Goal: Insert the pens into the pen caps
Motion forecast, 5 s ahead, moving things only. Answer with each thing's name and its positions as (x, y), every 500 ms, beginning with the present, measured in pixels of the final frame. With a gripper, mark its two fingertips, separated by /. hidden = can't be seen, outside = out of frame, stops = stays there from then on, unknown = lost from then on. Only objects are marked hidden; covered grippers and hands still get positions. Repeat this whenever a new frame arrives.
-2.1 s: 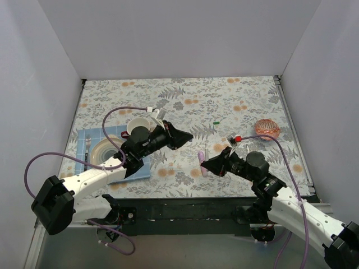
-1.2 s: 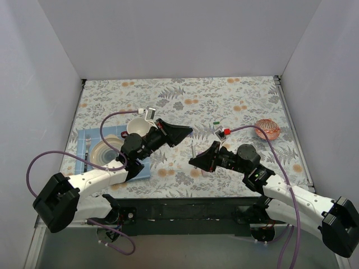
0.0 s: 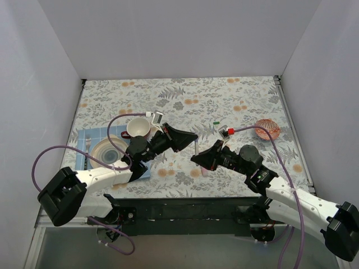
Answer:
robot's left gripper: (197, 135)/(198, 136) (197, 141)/(199, 148) (197, 131)/(201, 141) (198, 131)/(202, 139) (189, 124)/(198, 129) (191, 127)/(200, 127) (190, 128)/(198, 129) (197, 131)/(198, 132) (202, 136)/(203, 136) (202, 138)/(203, 139) (202, 139)/(203, 139)

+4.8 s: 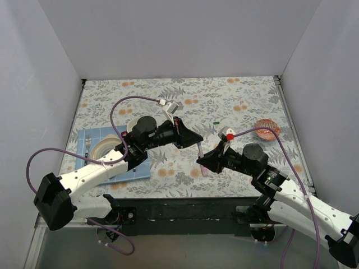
white pen with blue tip: (201, 152) (200, 152) (202, 151) (203, 148) (203, 146) (203, 146) (204, 145) (202, 143) (202, 141) (204, 138) (205, 135)
blue pen cap: (199, 141) (199, 141) (200, 140) (201, 137) (201, 135) (202, 135) (203, 135) hidden (204, 128) (207, 125) (208, 122)
robot's left gripper: (202, 139)/(203, 140) (202, 139)/(204, 140) (204, 139)/(205, 139) (205, 138)/(207, 139) (206, 136)/(207, 137) (206, 138)/(207, 140) (207, 138)/(208, 139) (206, 137)/(207, 138) (205, 134)/(206, 136) (211, 129)/(215, 136) (212, 134)/(213, 136)
robot's right gripper: (197, 158)/(198, 157) (197, 157)/(198, 156) (198, 155)/(199, 153) (198, 151)/(199, 150) (196, 148)/(198, 147) (199, 150)/(200, 148) (200, 147)/(201, 145) (197, 148)/(198, 146) (198, 149)/(199, 147) (198, 138)/(199, 136) (197, 140)/(198, 138)

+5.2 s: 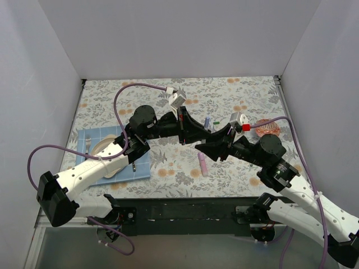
white pen with blue tip: (204, 134) (202, 137) (200, 138) (200, 140) (201, 140) (202, 139) (199, 140) (192, 143) (188, 145) stops
blue pen cap: (207, 122) (205, 125) (202, 126) (202, 128) (202, 128) (203, 127) (201, 128) (196, 130) (192, 133) stops
robot's left gripper: (212, 134)/(212, 136) (209, 137)/(210, 139) (207, 137)/(208, 139) (207, 139)/(208, 141) (206, 139)/(207, 141) (206, 142)/(208, 145) (207, 142)/(207, 143) (198, 142)/(198, 145) (193, 143)/(194, 145) stops
robot's right gripper: (195, 144)/(198, 137) (193, 147)/(196, 141) (193, 145)/(195, 142) (192, 148)/(194, 143) (193, 150)/(193, 149) (194, 149)/(194, 148) (192, 149)/(193, 147) (200, 147)/(208, 137) (194, 131)/(203, 123) (188, 128)/(196, 121) (187, 127)/(189, 124)

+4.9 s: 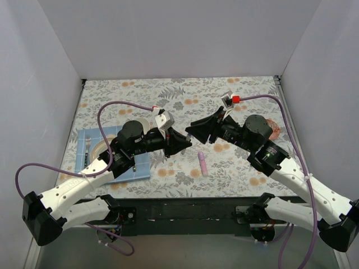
white pen with blue tip: (186, 143) (187, 148) (188, 151) (189, 154) (190, 146) (191, 143) (191, 144) (190, 144) (192, 143) (192, 141) (192, 140)
blue pen cap: (190, 133) (192, 136) (192, 140) (192, 144) (192, 136) (192, 134) (192, 135) (192, 134) (195, 132) (197, 129) (198, 127)
robot's left gripper: (191, 141)/(192, 143) (192, 143)/(193, 145) (192, 144)/(193, 146) (193, 151)/(194, 153) (197, 145)/(198, 147) (196, 143)/(197, 146) (196, 144)/(197, 146) (195, 144)/(196, 147) (196, 142)/(197, 148) (196, 142)/(198, 150) (197, 146)/(198, 149)
robot's right gripper: (186, 128)/(190, 123) (191, 129)/(191, 129) (191, 131)/(191, 131) (189, 139)/(189, 139) (193, 131)/(196, 129) (191, 127)/(197, 122) (189, 138)/(193, 133) (190, 137)/(190, 137) (193, 135)/(193, 135) (194, 131)/(194, 131) (194, 130)/(194, 130)

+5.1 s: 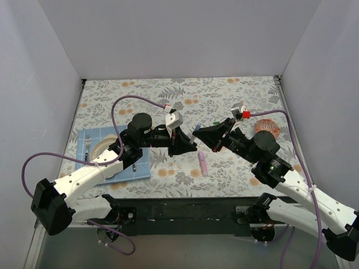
white pen with blue tip: (192, 140) (190, 140) (189, 141) (189, 140) (189, 139) (189, 142) (189, 143) (187, 146) (185, 149) stops
blue pen cap: (198, 127) (195, 128) hidden hidden (193, 128) (195, 131) (194, 133) (191, 135) (188, 138) stops
robot's left gripper: (197, 147)/(198, 149) (196, 145)/(196, 148) (195, 146)/(195, 149) (194, 145)/(195, 148) (193, 142)/(194, 144) (192, 145)/(193, 148) (192, 146)/(193, 149) (190, 149)/(191, 151) (188, 154)/(189, 156) stops
robot's right gripper: (194, 130)/(194, 130) (188, 137)/(195, 128) (185, 127)/(193, 118) (186, 125)/(191, 119) (189, 121)/(189, 121) (193, 126)/(193, 126) (192, 127)/(192, 127) (189, 131)/(189, 131) (186, 135)/(186, 135) (185, 137)/(185, 137) (183, 137)/(183, 137)

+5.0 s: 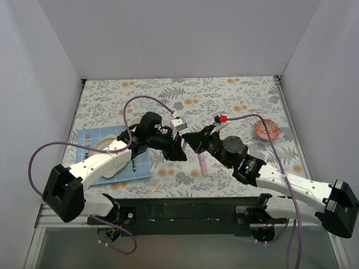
white pen with blue tip: (183, 150) (182, 151) (185, 153) (192, 155) (198, 172) stops
blue pen cap: (186, 140) (187, 141) (190, 142) (195, 144) (197, 161) (192, 160) stops
robot's left gripper: (186, 155)/(187, 157) (184, 154)/(185, 156) (182, 152)/(183, 154) (176, 128)/(183, 137) (158, 128)/(173, 137) (150, 122)/(168, 127) (148, 122)/(166, 126) (142, 121)/(161, 122) (143, 123)/(162, 124) stops
robot's right gripper: (183, 137)/(183, 137) (185, 139)/(185, 139) (183, 138)/(183, 138) (194, 140)/(194, 140) (195, 159)/(195, 159) (190, 158)/(192, 158) (190, 146)/(196, 145) (237, 139)/(245, 139) (245, 146)/(253, 147) (246, 148)/(252, 149) (245, 148)/(245, 148)

